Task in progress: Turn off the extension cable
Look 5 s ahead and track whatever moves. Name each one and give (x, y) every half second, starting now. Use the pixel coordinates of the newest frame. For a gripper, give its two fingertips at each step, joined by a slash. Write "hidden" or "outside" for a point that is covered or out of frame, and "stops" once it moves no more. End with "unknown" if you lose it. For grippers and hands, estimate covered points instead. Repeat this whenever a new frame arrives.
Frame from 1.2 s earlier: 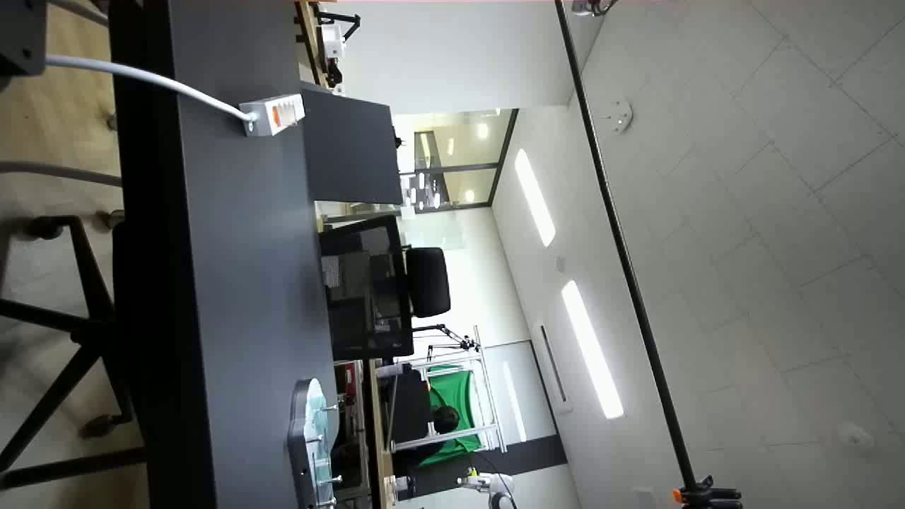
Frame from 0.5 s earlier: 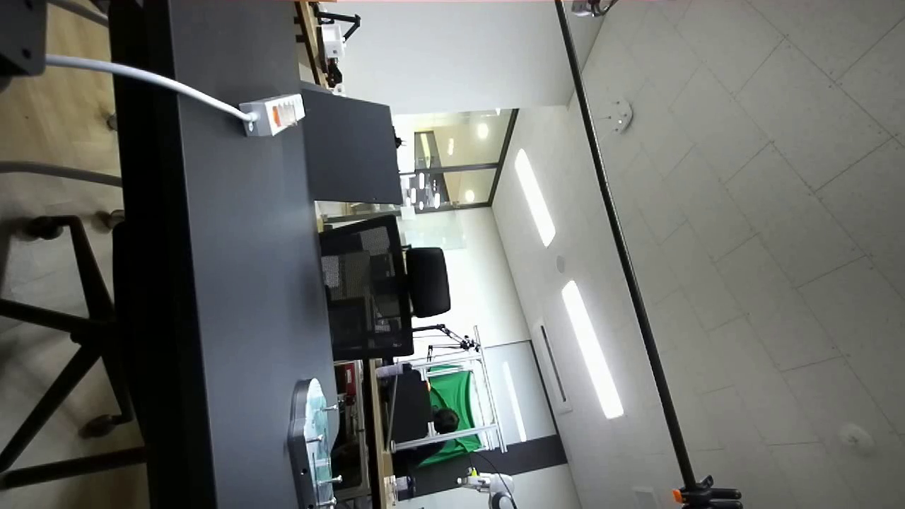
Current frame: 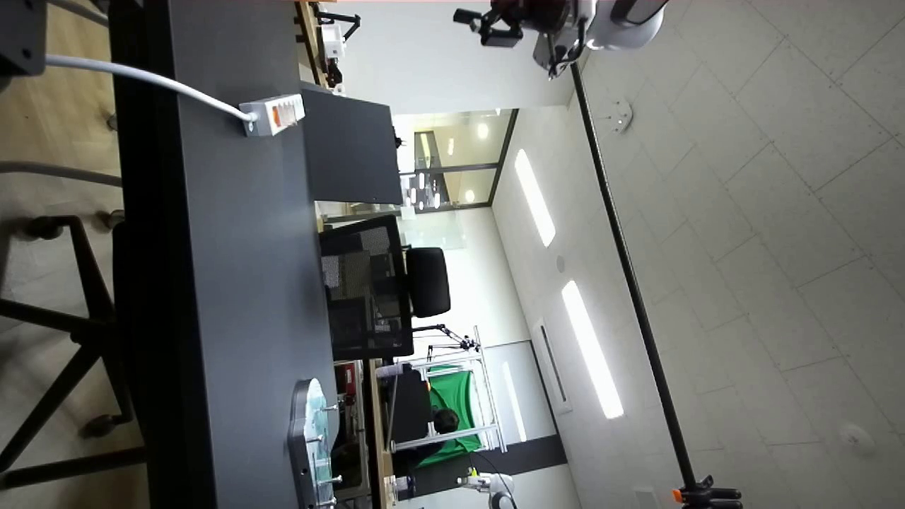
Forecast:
black robot gripper: (454, 16)/(461, 0) (402, 64)/(404, 44) (363, 99)/(362, 76) (356, 103)/(355, 87) (329, 112)/(329, 109) (308, 113)/(308, 110) (305, 115)/(305, 112) (294, 116)/(294, 112) (280, 113)/(280, 109) stops

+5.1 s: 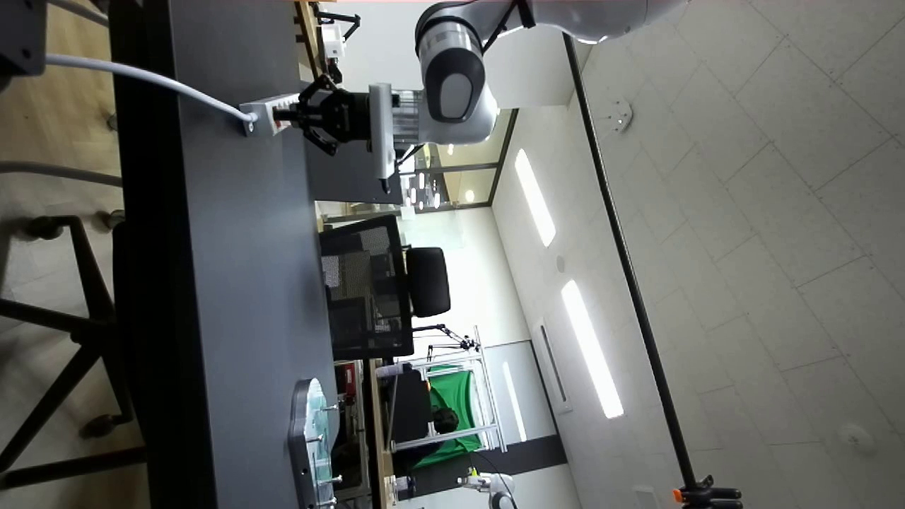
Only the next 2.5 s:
white power strip: (273, 116) (274, 122) (275, 128) (276, 134) stops
black robot gripper: (274, 117)/(274, 113) (276, 125)/(275, 121) (278, 133)/(276, 129) (281, 140)/(278, 135) (291, 133)/(288, 129) (302, 126)/(299, 122)

